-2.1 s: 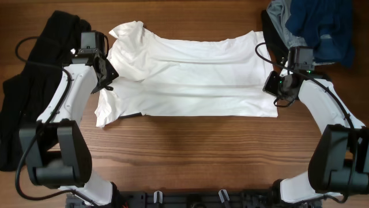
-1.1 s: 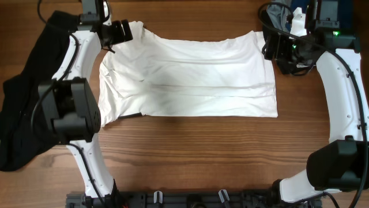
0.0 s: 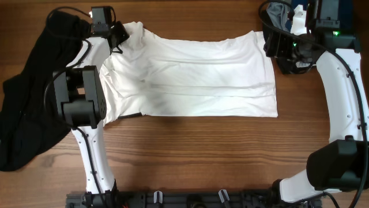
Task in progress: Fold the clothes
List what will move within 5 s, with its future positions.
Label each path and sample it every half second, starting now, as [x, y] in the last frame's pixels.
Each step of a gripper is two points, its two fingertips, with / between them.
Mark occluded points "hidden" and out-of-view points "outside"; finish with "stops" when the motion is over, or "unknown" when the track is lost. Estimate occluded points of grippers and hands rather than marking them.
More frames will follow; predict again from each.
white T-shirt with black lettering: [184, 76] [184, 75] [184, 76] [184, 77] [184, 77] [183, 83] [180, 92] [180, 92] [180, 92] [183, 93] [175, 91]
robot's left gripper: [116, 31]/[117, 31] [107, 1]/[107, 1] [116, 17]/[116, 17] [116, 18]/[116, 18] [116, 18]/[116, 18] [108, 26]/[108, 26] [115, 84]/[115, 84] [93, 94]/[122, 87] [79, 79]/[108, 69] stops
robot's right gripper: [265, 47]/[290, 51] [260, 39]/[282, 42] [248, 35]/[265, 37] [248, 36]/[262, 39] [256, 33]/[259, 33] [272, 32]/[272, 32] [269, 73]/[270, 73] [270, 84]/[294, 91] [263, 96]/[274, 100] [292, 80]/[293, 80] [205, 74]/[205, 74]

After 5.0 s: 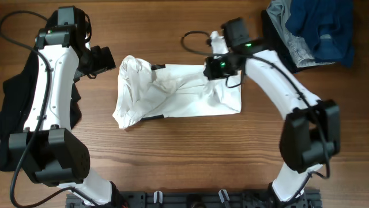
white T-shirt with black lettering: [175, 91] [173, 91] [172, 91] [172, 91] [164, 93] [167, 93] [180, 91] [185, 90] [187, 91] [189, 92] [190, 93]
robot's left gripper: [79, 76]/[108, 66] [79, 75]/[108, 65] [111, 94]/[135, 92] [126, 95]/[127, 95] [101, 88]/[101, 88] [171, 74]/[171, 74] [199, 75]/[223, 83] [98, 43]/[126, 33] [96, 46]/[124, 36] [94, 47]/[122, 37] [89, 47]/[119, 37]
robot's right gripper: [205, 74]/[205, 74] [170, 86]/[192, 80] [219, 55]/[246, 55] [219, 54]/[246, 54] [223, 85]/[223, 85] [259, 58]/[261, 59] [265, 55]/[274, 58] [189, 106]/[200, 92] [189, 108]/[193, 101] [230, 103]/[230, 103] [215, 58]/[235, 58]

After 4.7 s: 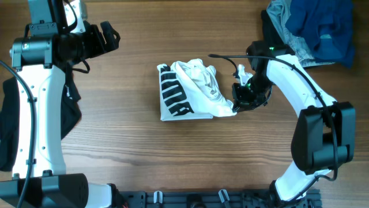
white T-shirt with black lettering: [190, 92] [190, 93] [189, 94] [189, 94] [198, 91] [202, 89] [226, 75] [268, 50] [310, 26] [325, 18] [322, 21]
robot's left gripper: [90, 47]/[119, 37] [89, 47]/[118, 38] [89, 48]/[118, 39] [89, 49]/[119, 39] [89, 49]/[118, 39] [88, 49]/[118, 39] [89, 51]/[118, 41] [89, 51]/[118, 41] [91, 52]/[119, 43] [92, 53]/[120, 44] [94, 55]/[121, 45]
robot's right gripper: [235, 111]/[235, 111] [186, 63]/[203, 60] [190, 63]/[196, 61] [194, 65]/[196, 64] [252, 52]/[261, 53] [213, 88]/[233, 91] [208, 90]/[208, 90] [282, 5]/[283, 5] [330, 3]/[331, 4] [345, 11]/outside [310, 22]/[333, 30]

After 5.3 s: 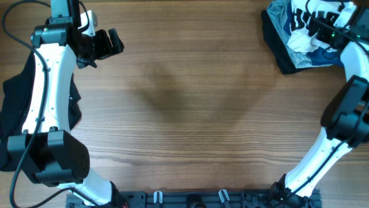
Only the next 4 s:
robot's left gripper: [95, 56]/[122, 46] [95, 56]/[122, 46] [95, 56]/[122, 46] [95, 56]/[122, 47] [95, 56]/[122, 47] [93, 42]/[122, 34] [88, 90]/[119, 88] [90, 108]/[121, 107] [92, 112]/[122, 110]
robot's right gripper: [312, 24]/[336, 33] outside [298, 57]/[338, 59] [268, 103]/[294, 107] [258, 107]/[289, 105] stops

